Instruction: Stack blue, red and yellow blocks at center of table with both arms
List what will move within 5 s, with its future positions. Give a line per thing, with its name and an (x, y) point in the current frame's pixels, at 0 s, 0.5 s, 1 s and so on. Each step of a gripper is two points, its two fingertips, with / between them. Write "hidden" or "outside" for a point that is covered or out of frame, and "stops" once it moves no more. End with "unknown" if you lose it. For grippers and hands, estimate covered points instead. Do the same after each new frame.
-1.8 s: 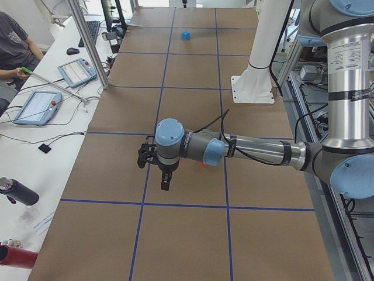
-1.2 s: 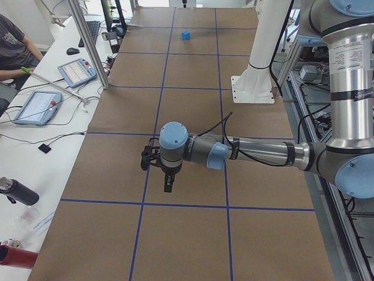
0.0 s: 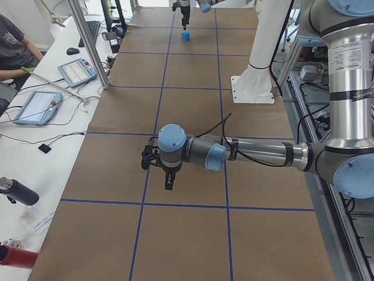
blue block: (186, 36) (186, 36) (186, 36) (186, 36) (186, 36) (186, 36) (186, 36) (186, 36) (183, 40) (180, 47) (177, 54)
robot's left gripper: (170, 186)/(173, 166) (170, 185)/(173, 165) (169, 183)/(173, 163) (169, 181)/(173, 161) stops
robot's right gripper: (186, 30)/(189, 25) (186, 32)/(190, 27) (184, 33)/(189, 28) (183, 34)/(189, 29) (183, 35)/(189, 30) (183, 36)/(189, 31) (183, 37)/(190, 32) (184, 38)/(189, 34) (183, 37)/(186, 34) (175, 41)/(178, 39) (176, 58)/(179, 55)

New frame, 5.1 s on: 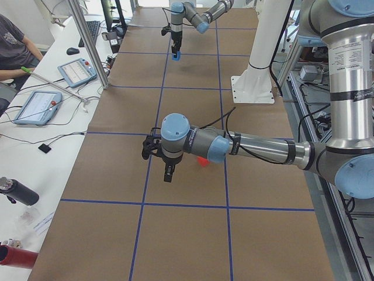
blue block: (176, 56) (178, 65) (181, 74) (183, 83) stops
robot's right gripper: (177, 61)/(180, 58) (182, 73)/(184, 69) (182, 81)/(183, 77) (184, 85)/(185, 81) (185, 87)/(186, 82) (185, 87)/(186, 83) (186, 88)/(186, 84) (186, 88)/(186, 84) (185, 88)/(186, 84) (185, 89)/(185, 84) (184, 89)/(185, 81)

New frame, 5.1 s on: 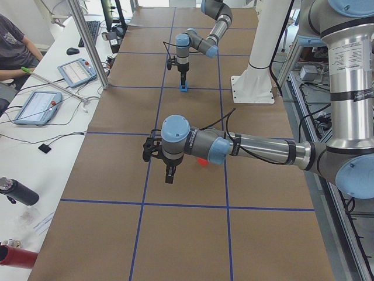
red block: (203, 159) (203, 159) (203, 159) (203, 159) (203, 159) (203, 159) (203, 159) (199, 143) (192, 112) (184, 92) (178, 79)
robot's left gripper: (170, 179)/(173, 159) (173, 172)/(173, 154) (179, 163)/(178, 147) (195, 162)/(191, 148) (206, 164)/(199, 151) (208, 163)/(200, 151) (209, 164)/(202, 154) (208, 154)/(203, 147) (196, 121)/(195, 114) (186, 91)/(188, 85) (179, 80)/(181, 75)
robot's right gripper: (184, 88)/(185, 80) (183, 75)/(184, 68) (184, 59)/(185, 53) (185, 55)/(185, 49) (184, 54)/(185, 48) (185, 54)/(186, 48) (185, 54)/(186, 48) (185, 54)/(186, 48) (185, 54)/(186, 47) (183, 47)/(184, 41) (182, 41)/(182, 35)

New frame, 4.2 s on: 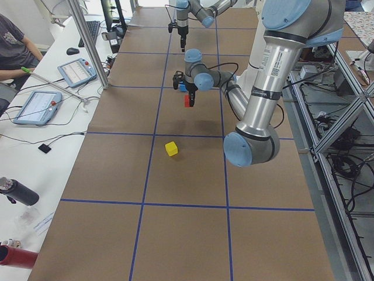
red block: (189, 101) (182, 87) (176, 75) (179, 76) (181, 77) stops
robot's left gripper: (191, 107)/(192, 100) (183, 85)/(185, 80) (178, 81)/(180, 76) (183, 83)/(185, 78) stops
robot's right gripper: (184, 52)/(185, 46) (182, 44)/(183, 38) (182, 40)/(182, 33) stops

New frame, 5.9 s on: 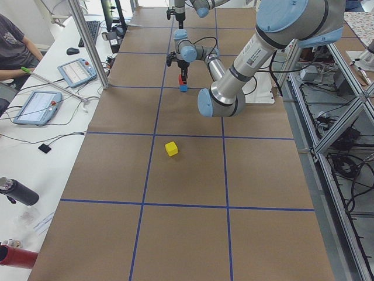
robot's left gripper: (185, 84)/(186, 79) (185, 84)/(186, 79) (186, 84)/(186, 79) (186, 84)/(186, 79) (186, 84)/(187, 79) (186, 85)/(187, 79) (185, 83)/(187, 75) (183, 85)/(186, 76) (178, 111)/(179, 101) (175, 141)/(174, 129) (173, 149)/(169, 137)

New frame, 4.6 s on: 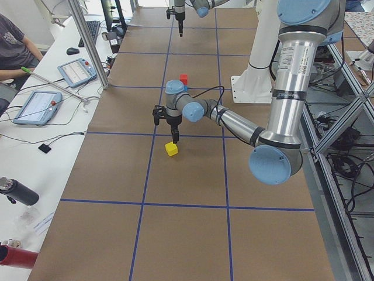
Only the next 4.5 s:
yellow block: (171, 149) (171, 149) (171, 149) (172, 141) (173, 132) (174, 116) (176, 91) (178, 71) stops
robot's left gripper: (175, 143)/(173, 131) (172, 150)/(168, 138) (172, 154)/(168, 142) (172, 155)/(168, 144) (177, 149)/(174, 141) (172, 116)/(170, 108) (173, 86)/(173, 80) (179, 72)/(179, 67) (180, 74)/(180, 69) (181, 75)/(181, 70)

